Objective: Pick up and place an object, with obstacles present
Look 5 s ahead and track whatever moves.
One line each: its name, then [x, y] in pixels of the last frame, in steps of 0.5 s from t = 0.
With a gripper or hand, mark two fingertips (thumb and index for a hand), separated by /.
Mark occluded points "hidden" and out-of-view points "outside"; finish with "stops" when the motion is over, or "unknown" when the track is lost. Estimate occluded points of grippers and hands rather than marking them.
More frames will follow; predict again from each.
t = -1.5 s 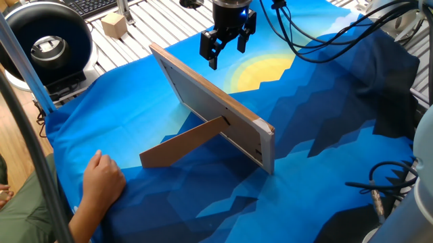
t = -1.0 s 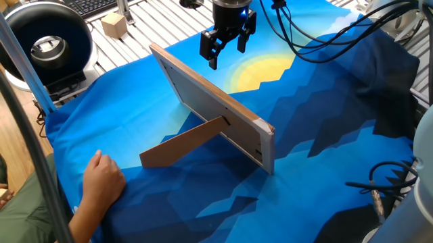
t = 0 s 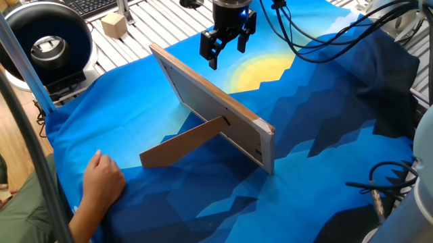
small wooden cube: [1, 189] [6, 189] [11, 188] [11, 186] [8, 185] stops
gripper: [211, 66]/[237, 52] [220, 60]/[220, 59] [214, 54]/[215, 54] stops

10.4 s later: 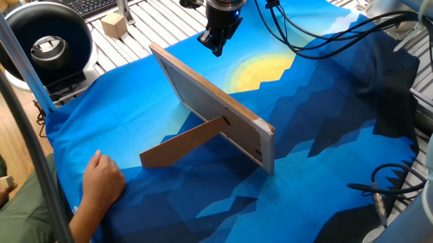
hand on the left: [3, 190]/[16, 185] [3, 190]/[15, 185] [3, 190]/[14, 186] [3, 190]/[13, 182] [3, 191]/[13, 178] [3, 190]/[13, 184] [3, 190]/[15, 185] [3, 190]/[15, 185] [3, 190]/[14, 185] [3, 191]/[13, 179] [3, 190]/[10, 177]

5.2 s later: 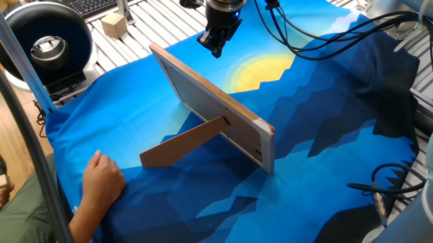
hand on the left: [3, 190]/[8, 178] [4, 190]/[10, 182] [4, 191]/[12, 186] stops

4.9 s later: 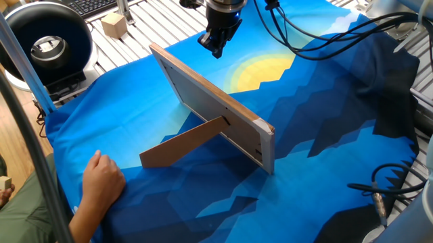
gripper: [212, 56]/[213, 55] [213, 56]/[213, 55] [212, 56]/[213, 56] [212, 56]/[212, 56] [212, 56]/[212, 56] [212, 56]/[212, 56] [212, 57]/[212, 57] [211, 60]/[215, 57] [207, 61]/[215, 56] [204, 60]/[213, 54] [199, 62]/[208, 55]

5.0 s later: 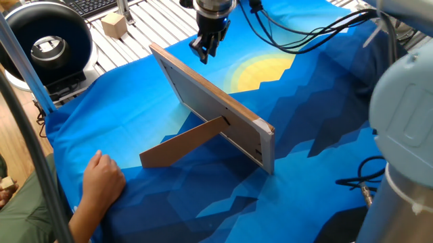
gripper: [200, 62]/[208, 55] [199, 65]/[207, 58] [201, 64]/[209, 58] [197, 69]/[204, 62] [192, 74]/[197, 69] [190, 79]/[195, 73] [196, 81]/[202, 75] [197, 82]/[204, 75] [194, 83]/[202, 76] [194, 83]/[201, 77] [197, 81]/[199, 79]

